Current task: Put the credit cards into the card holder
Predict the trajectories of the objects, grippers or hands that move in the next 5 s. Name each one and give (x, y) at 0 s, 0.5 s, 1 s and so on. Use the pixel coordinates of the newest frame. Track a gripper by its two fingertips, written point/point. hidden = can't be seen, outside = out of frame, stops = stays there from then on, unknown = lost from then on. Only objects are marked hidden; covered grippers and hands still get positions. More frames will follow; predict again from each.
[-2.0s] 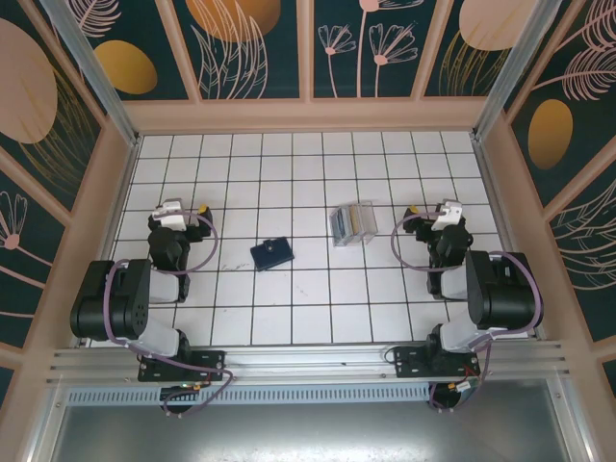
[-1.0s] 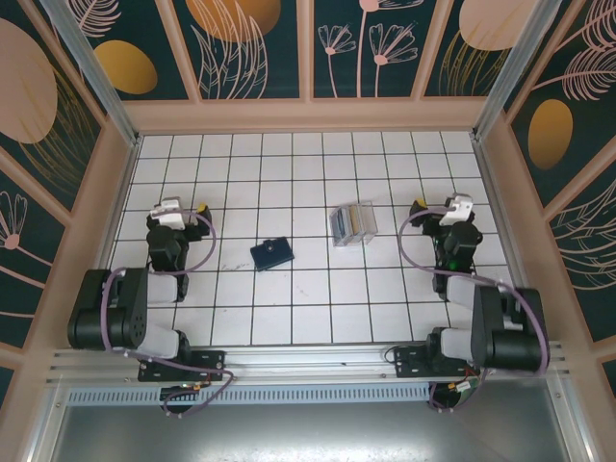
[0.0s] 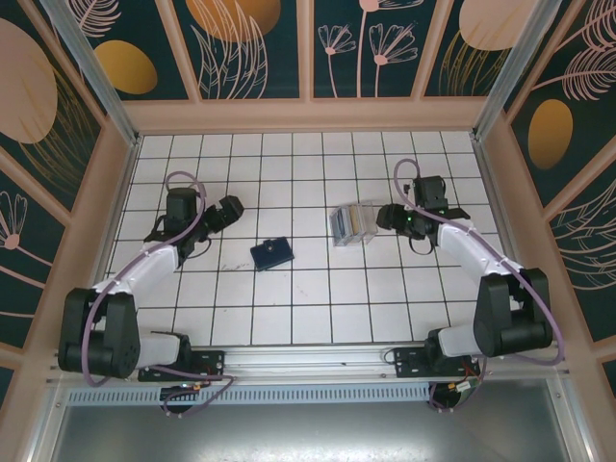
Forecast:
navy card holder: (272, 254) (272, 254) (272, 254) (281, 253) (287, 253) (290, 250) (291, 239) (293, 213) (285, 193) (274, 175) (277, 182)
clear plastic card box: (352, 223) (352, 223) (355, 209) (355, 209) (354, 209) (354, 209) (354, 209) hidden hidden (354, 209) (354, 209)
gold card with black stripe: (355, 219) (355, 219) (357, 205) hidden hidden (356, 205) (356, 205) hidden hidden hidden hidden
robot's left gripper: (214, 221)/(238, 206) (241, 245)/(261, 234) (251, 254)/(266, 243) (259, 256)/(268, 250) (267, 252)/(271, 249) (273, 242)/(274, 242) (269, 237)/(276, 232) (245, 202)/(253, 190) (262, 190)/(264, 179) (267, 177)/(267, 177) (276, 178)/(276, 178)
robot's right gripper: (381, 219)/(399, 225) (371, 227)/(377, 229) (370, 212)/(373, 213) (377, 195)/(390, 198) (305, 249)/(317, 247) (299, 260)/(310, 259) (301, 259)/(301, 259) (297, 230)/(297, 230) (285, 194)/(285, 194) (270, 195)/(276, 196) (289, 190)/(302, 189)

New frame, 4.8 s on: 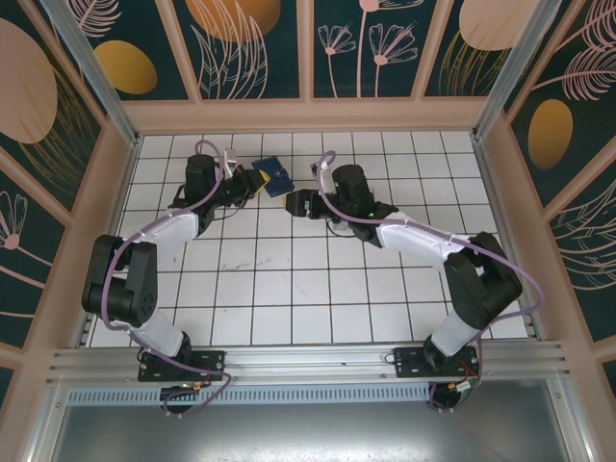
navy card holder: (273, 177) (283, 189) (285, 196) (285, 201) (283, 208) (288, 223) (295, 239) (304, 248) (305, 254) (286, 261) (295, 261)
robot's left gripper: (267, 179)/(268, 178) (277, 190)/(278, 190) (281, 198)/(281, 197) (279, 200)/(280, 200) (278, 204)/(279, 204) (274, 231)/(282, 227) (271, 235)/(284, 227) (274, 239)/(285, 232) (264, 240)/(275, 232) (265, 246)/(274, 241) (274, 253)/(280, 250)
robot's right gripper: (285, 201)/(297, 201) (288, 183)/(296, 182) (284, 192)/(291, 192) (286, 199)/(293, 199) (292, 202)/(292, 202) (294, 232)/(295, 232) (293, 224)/(293, 224) (314, 234)/(314, 234) (301, 234)/(301, 234) (320, 257)/(320, 257) (337, 258)/(337, 258)

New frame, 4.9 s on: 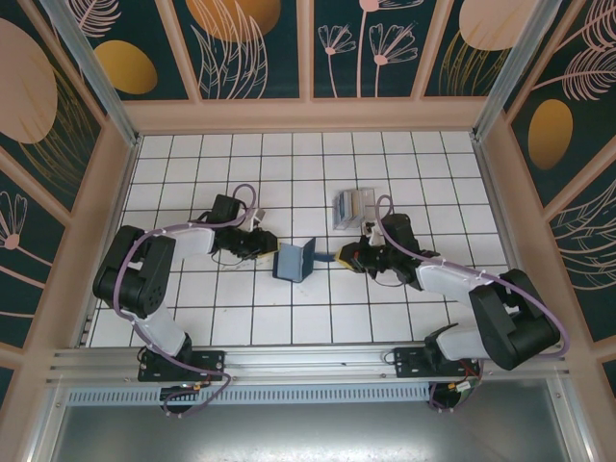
robot's left gripper: (274, 251)/(279, 248) (278, 253)/(278, 252) (280, 252)/(280, 251) (276, 237)/(276, 237) (277, 239)/(277, 239) (277, 243)/(278, 243) (278, 244)/(278, 244) (278, 244)/(278, 244) (276, 250)/(276, 250) stops
robot's right gripper: (337, 257)/(337, 258) (341, 265)/(341, 265) (339, 267)/(347, 270) (323, 244)/(338, 246) (287, 249)/(303, 253) (284, 254)/(300, 259) (282, 255)/(298, 260) (285, 258)/(298, 262) (291, 257)/(303, 262) stops

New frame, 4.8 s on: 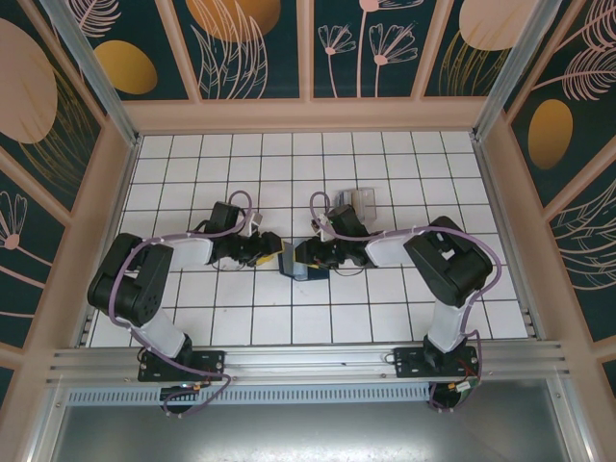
clear plastic card box: (354, 209) (354, 209) (354, 209) (354, 209) (354, 209) (354, 209) (354, 209) (350, 209) (344, 210) (340, 210) (338, 210)
gold card with black stripe: (356, 205) hidden hidden hidden hidden (356, 205) (356, 205) (354, 205) (351, 204) (340, 212) (315, 233)
robot's left gripper: (273, 256)/(284, 249) (276, 256)/(287, 249) (281, 255)/(282, 255) (280, 251)/(281, 251) (283, 244)/(284, 243) (283, 245)/(284, 244) stops
robot's right gripper: (294, 259)/(302, 262) (293, 259)/(301, 261) (295, 255)/(307, 258) (299, 226)/(315, 227) (358, 194)/(375, 198) (355, 198)/(370, 200) (349, 197)/(363, 201) (346, 201)/(356, 205) (347, 198)/(353, 201) (353, 202)/(353, 202) (343, 211)/(343, 211)

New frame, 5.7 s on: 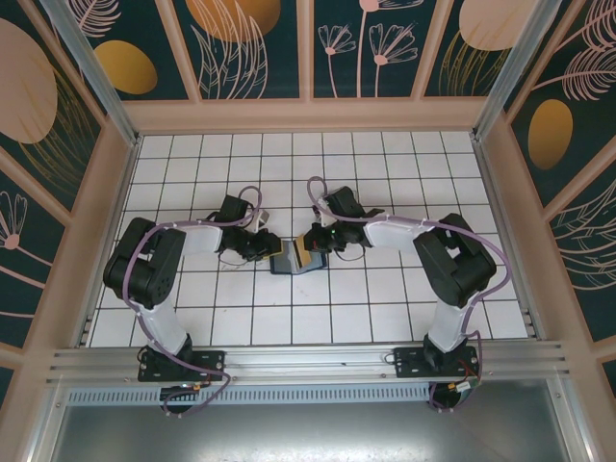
navy card holder: (297, 256) (296, 256) (292, 256) stops
gold card with black stripe: (304, 250) (303, 253) (298, 255) (294, 256) stops
robot's left gripper: (277, 252)/(282, 250) (276, 252)/(278, 252) (273, 254)/(280, 251) (263, 254)/(272, 247) (260, 250)/(260, 250) stops
robot's right gripper: (305, 247)/(305, 247) (304, 251)/(304, 251) (300, 251)/(300, 251) (297, 253)/(297, 253) (296, 253)/(296, 253) (293, 251)/(293, 251) stops

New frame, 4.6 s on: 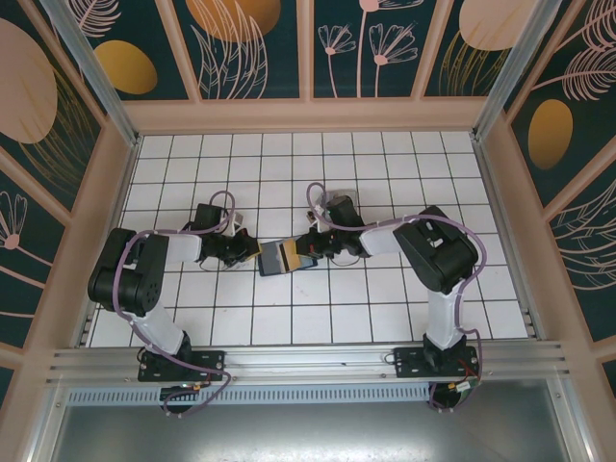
robot's right gripper: (293, 252)/(293, 252) (292, 250)/(292, 250) (294, 251)/(294, 252) (292, 250)/(292, 250) (287, 249)/(291, 250) (285, 248)/(292, 250) (289, 249)/(297, 251) (292, 252)/(292, 252) (286, 255)/(290, 256) (292, 255)/(292, 255) (281, 257)/(282, 257)

